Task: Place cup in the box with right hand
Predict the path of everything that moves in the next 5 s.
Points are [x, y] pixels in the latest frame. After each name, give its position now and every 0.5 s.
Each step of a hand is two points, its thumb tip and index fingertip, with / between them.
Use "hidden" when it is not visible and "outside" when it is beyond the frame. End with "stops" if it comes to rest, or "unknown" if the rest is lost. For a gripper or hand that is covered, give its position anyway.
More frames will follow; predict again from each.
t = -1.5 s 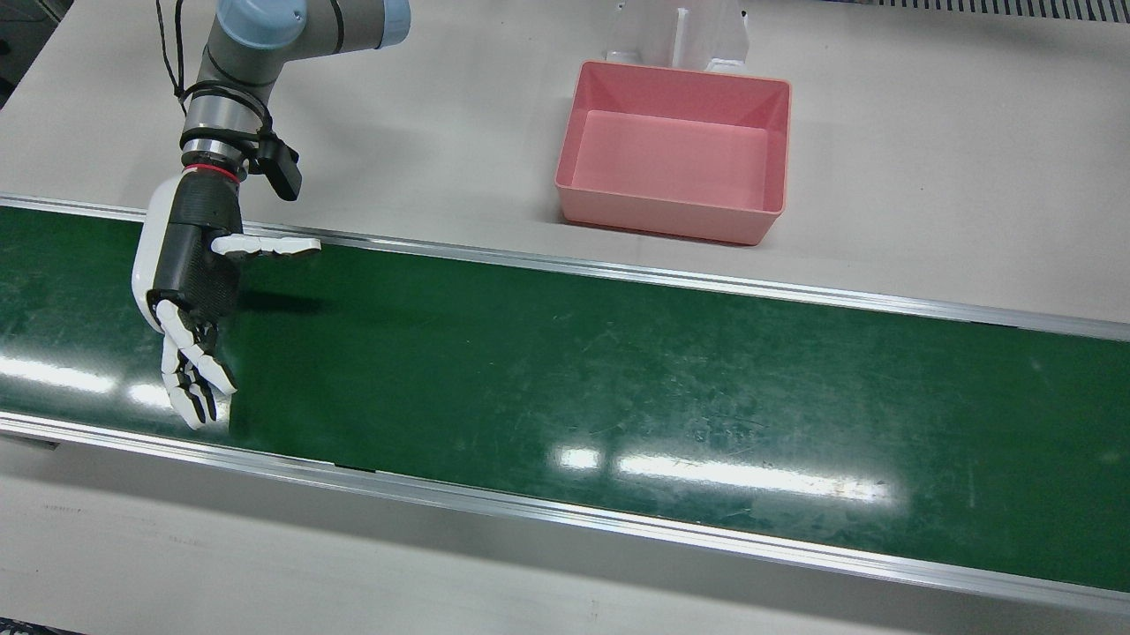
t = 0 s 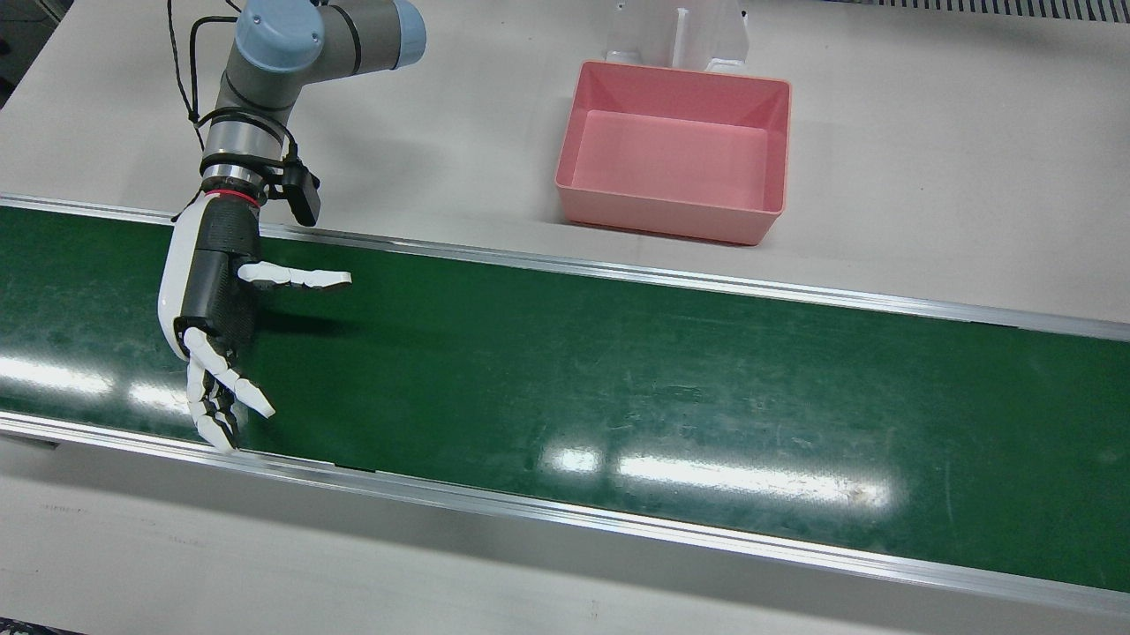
light blue plastic cup: hidden hidden hidden [824, 407] [705, 390] [585, 373] [447, 354] [321, 333] [306, 311] [291, 289] [355, 243]
white and black robot hand: [350, 277]/[270, 413] [347, 286]/[269, 416] [345, 295]/[268, 419] [343, 300]/[267, 421] [345, 292]/[270, 419] [347, 285]/[274, 416] [348, 282]/[279, 412] [349, 282]/[285, 400] [345, 268]/[287, 373] [341, 254]/[290, 345] [398, 209]/[369, 288]

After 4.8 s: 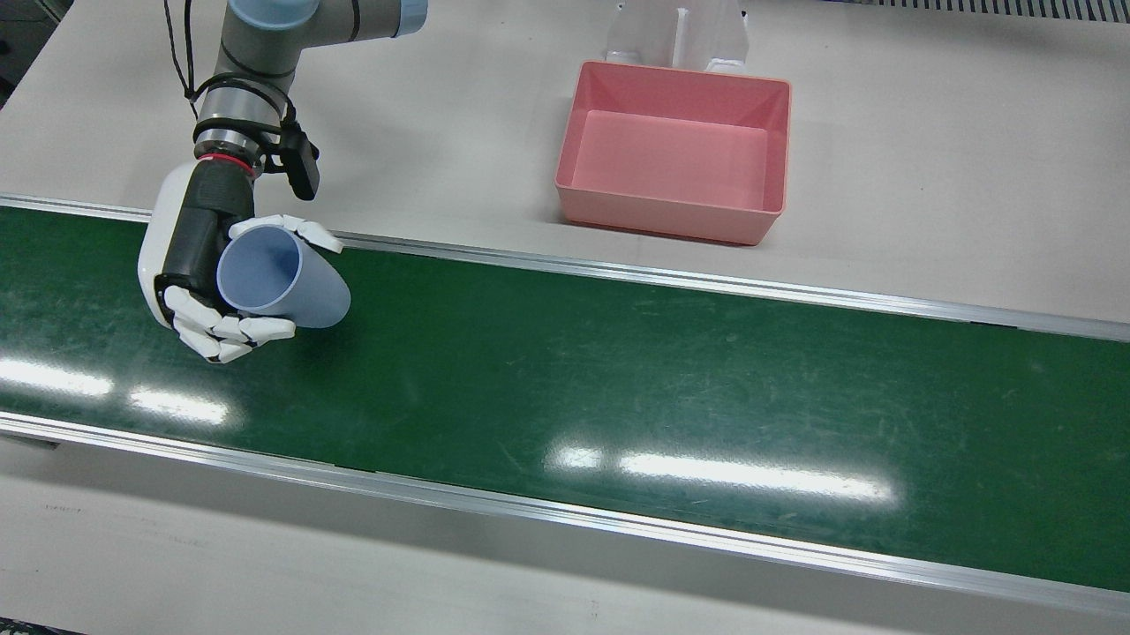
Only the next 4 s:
light blue plastic cup: [282, 277] [437, 203] [592, 129] [676, 121] [667, 176] [645, 183] stops
white and black robot hand: [339, 247]/[291, 330] [466, 166]/[458, 240] [593, 86]/[624, 151] [678, 42]/[722, 102] [680, 47]/[705, 106] [607, 59]/[610, 111] [452, 112]/[425, 176] outside outside

